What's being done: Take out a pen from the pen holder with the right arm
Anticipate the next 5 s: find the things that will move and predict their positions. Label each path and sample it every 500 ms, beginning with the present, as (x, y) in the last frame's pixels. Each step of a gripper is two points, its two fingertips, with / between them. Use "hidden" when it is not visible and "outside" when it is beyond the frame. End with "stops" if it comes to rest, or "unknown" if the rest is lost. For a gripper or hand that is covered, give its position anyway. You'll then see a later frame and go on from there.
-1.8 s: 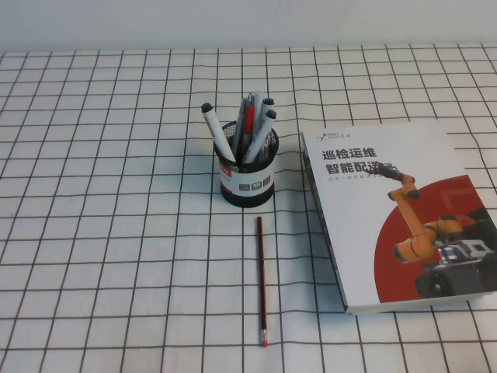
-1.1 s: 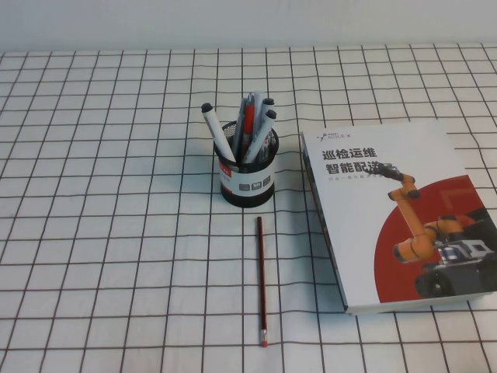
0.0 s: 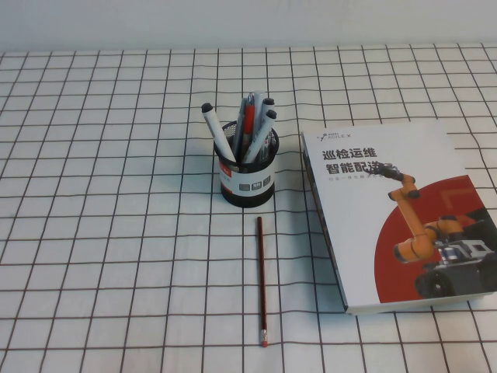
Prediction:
white marker with black cap: (225, 148) (225, 148) (225, 148) (225, 148) (225, 148) (225, 148) (225, 148) (227, 145) (230, 143) (238, 93) (268, 140)
black robot gripper: outside outside outside (399, 180)/(399, 160) (248, 185)/(252, 147) (203, 178)/(220, 138) (199, 158)/(216, 130) (205, 146)/(219, 126) (212, 135)/(224, 124) (224, 75)/(236, 67) (247, 106)/(262, 99)

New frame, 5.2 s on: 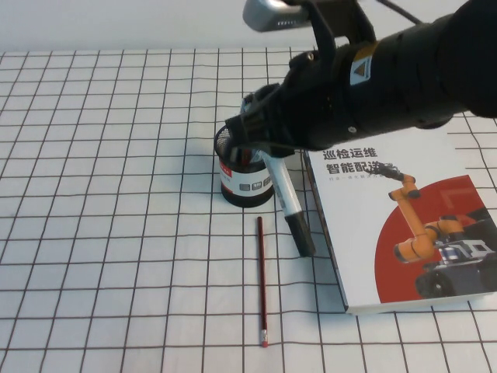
white marker with black cap: (285, 193) (287, 277) (290, 275) (284, 274) (271, 276) stops
black robot gripper: (258, 152)/(275, 145) (268, 236)/(288, 234) (276, 242)/(295, 240) (273, 241)/(294, 240) (271, 221)/(298, 219) (343, 188)/(347, 170) (453, 267)/(436, 233) (475, 237)/(464, 198) outside outside outside

